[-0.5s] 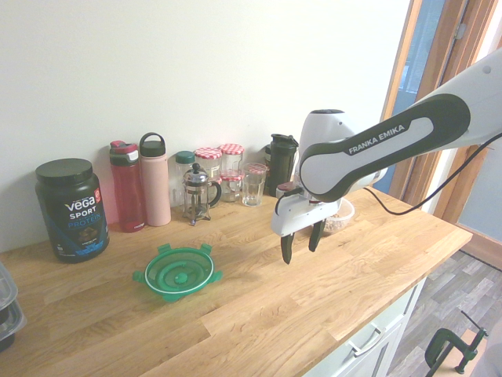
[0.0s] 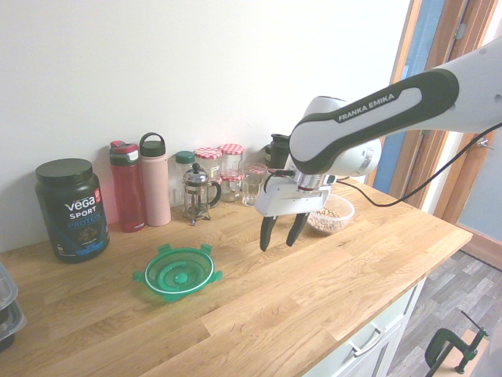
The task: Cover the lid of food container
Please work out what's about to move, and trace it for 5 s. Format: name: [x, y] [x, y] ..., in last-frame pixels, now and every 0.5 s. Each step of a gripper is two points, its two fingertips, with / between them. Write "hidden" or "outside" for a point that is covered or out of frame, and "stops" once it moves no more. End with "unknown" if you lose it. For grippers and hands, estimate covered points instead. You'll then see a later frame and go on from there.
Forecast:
green plastic lid: [179, 272] [179, 272] [179, 272] [179, 272] [179, 272] [178, 272] [178, 271] [191, 257] [203, 243] [253, 215] [302, 174]
robot gripper: [264, 251]/[289, 246] [241, 252]/[263, 253] [218, 254]/[238, 261] [195, 255]/[213, 268] [184, 258]/[205, 270] [185, 260]/[203, 270] [191, 263]/[201, 268] [204, 247]/[213, 249] [217, 231]/[224, 230] [260, 199]/[266, 196] [302, 154]/[306, 149]

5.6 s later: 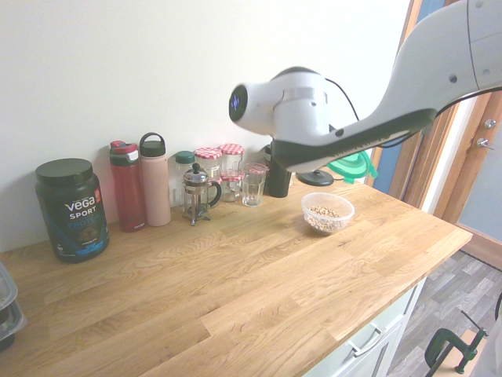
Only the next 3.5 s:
green plastic lid: [345, 161] [340, 169] [340, 180] [335, 187] [332, 191] [328, 198] [325, 206] [325, 207]
robot gripper: [332, 156]/[334, 150] [327, 169]/[329, 163] [327, 180]/[329, 174] [322, 187]/[324, 181] [319, 192]/[321, 186] [313, 201]/[319, 190] [303, 216]/[320, 191] [295, 219]/[315, 195]

